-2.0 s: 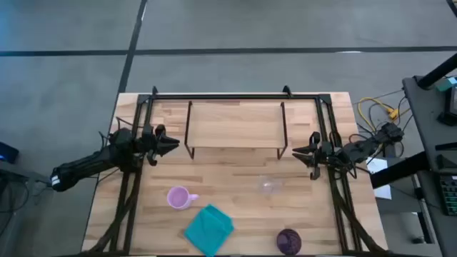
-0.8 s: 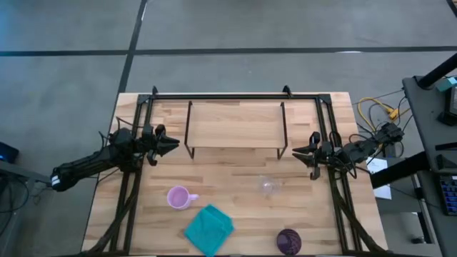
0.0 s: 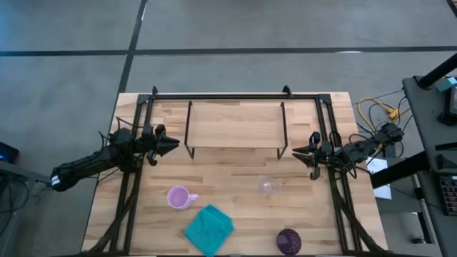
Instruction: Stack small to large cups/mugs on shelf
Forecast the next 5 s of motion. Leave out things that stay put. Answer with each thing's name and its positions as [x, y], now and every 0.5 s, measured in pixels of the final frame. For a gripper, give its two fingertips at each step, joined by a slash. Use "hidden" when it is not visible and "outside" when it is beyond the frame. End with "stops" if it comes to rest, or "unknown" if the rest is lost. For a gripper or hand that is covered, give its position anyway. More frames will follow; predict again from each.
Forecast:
robot's left gripper: [180, 143]/[180, 146] [180, 143]/[180, 146] [180, 143]/[180, 146] [180, 143]/[180, 146] [175, 136]/[174, 140] [168, 133]/[166, 136] [165, 134]/[162, 136] [149, 118]/[146, 122] [148, 118]/[145, 122] [166, 111]/[164, 115] [196, 115]/[194, 118]
robot's right gripper: [292, 153]/[292, 150] [292, 153]/[292, 150] [292, 153]/[292, 150] [293, 151]/[293, 148] [296, 147]/[296, 144] [311, 136]/[310, 133] [320, 123]/[320, 119] [316, 119]/[316, 114] [305, 125]/[305, 120] [298, 130]/[298, 125] [297, 147]/[297, 143]

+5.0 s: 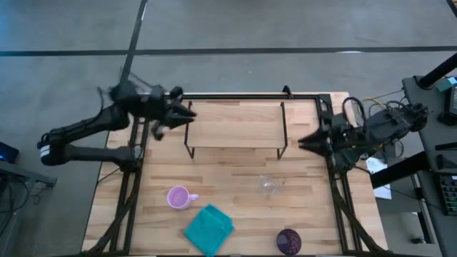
dark purple cup: [288, 241] [288, 241] [288, 241] [288, 241] [288, 241] [288, 241] [288, 241] [288, 241] [289, 233] [272, 217] [257, 187]
robot's left gripper: [196, 115]/[194, 118] [206, 104]/[205, 108] [206, 106]/[204, 111] [204, 106]/[202, 111] [200, 113]/[198, 117] [196, 113]/[193, 118] stops
robot's right gripper: [297, 147]/[297, 143] [305, 187]/[306, 184] [301, 205]/[302, 202] [303, 221]/[304, 217] [295, 232]/[297, 227] [294, 234]/[296, 231] [293, 235]/[294, 232] [293, 233]/[293, 232] [295, 223]/[295, 223] [280, 207]/[280, 206] [266, 179]/[266, 179]

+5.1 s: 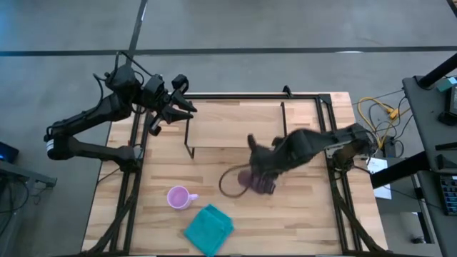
dark purple cup: [255, 181] [267, 146] [272, 135] [275, 130] [275, 127] [274, 129] [274, 130] [274, 129] [274, 127] [275, 125] [275, 123]
robot's left gripper: [195, 111]/[193, 115] [193, 109]/[190, 114] [207, 92]/[207, 96] [240, 93]/[241, 96] [255, 102]/[256, 104] [260, 116]/[260, 119] [259, 122]/[259, 125] [261, 126]/[261, 129] stops
robot's right gripper: [265, 170]/[265, 170] [280, 133]/[280, 133] [286, 129]/[286, 129] [287, 123]/[287, 123] [285, 122]/[285, 122] [284, 122]/[284, 122] [284, 124]/[284, 124] [284, 123]/[284, 123] [281, 121]/[281, 121] [281, 119]/[281, 119] [280, 117]/[280, 117]

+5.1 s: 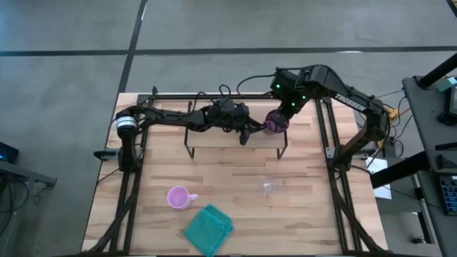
robot's left gripper: [262, 125]/[262, 127] [262, 125]/[263, 128] [263, 129]/[264, 131] [261, 127]/[261, 130] [259, 128]/[260, 130] [260, 127]/[260, 129] [255, 125]/[256, 128] [232, 121]/[233, 125] [187, 135]/[187, 139] [176, 166]/[175, 169] [176, 178]/[176, 182]
robot's right gripper: [280, 117]/[280, 117] [279, 116]/[279, 116] [277, 115]/[278, 115] [277, 114]/[277, 114] [277, 116]/[278, 116] [276, 114]/[278, 112] [278, 108]/[280, 106] [278, 124]/[279, 123] [267, 161]/[268, 158] [247, 170]/[248, 167] [245, 172]/[246, 170]

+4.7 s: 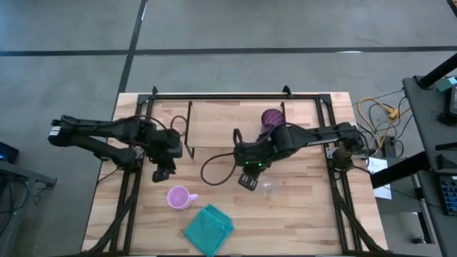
lilac mug: [180, 198] [180, 198] [180, 198] [180, 198] [182, 195] [190, 183] [199, 170] [212, 153] [227, 135] [234, 129] [236, 127]
robot's left gripper: [176, 170]/[176, 173] [179, 182]/[178, 185] [184, 188]/[183, 191] [186, 187]/[185, 190] [185, 187]/[184, 190] [186, 189]/[186, 189] [190, 175]/[190, 175] [212, 139]/[212, 139] [227, 124]/[227, 124] [233, 116]/[233, 116] [234, 116]/[234, 116]
robot's right gripper: [246, 172]/[247, 169] [245, 172]/[247, 169] [245, 172]/[247, 169] [246, 172]/[247, 169] [246, 172]/[247, 169] [246, 172]/[247, 169] [251, 172]/[252, 169] [264, 155]/[265, 152] [285, 134]/[286, 131] stops

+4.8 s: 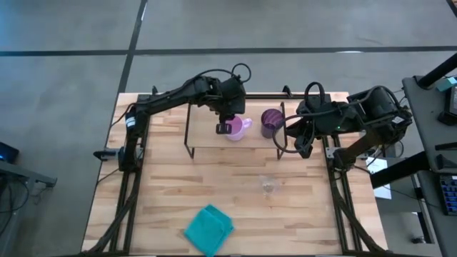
robot's left gripper: [233, 116]/[233, 116] [236, 115]/[236, 116] [239, 108]/[239, 112] [239, 108]/[239, 112] [232, 100]/[232, 105] [212, 86]/[213, 91] [210, 87]/[210, 92] [192, 81]/[193, 87] [181, 78]/[182, 84] [187, 80]/[188, 85] [187, 80]/[188, 85]
robot's right gripper: [285, 132]/[287, 130] [285, 132]/[287, 130] [285, 132]/[287, 130] [285, 132]/[287, 130] [286, 137]/[287, 134] [278, 180]/[280, 177] [270, 195]/[271, 192] stops

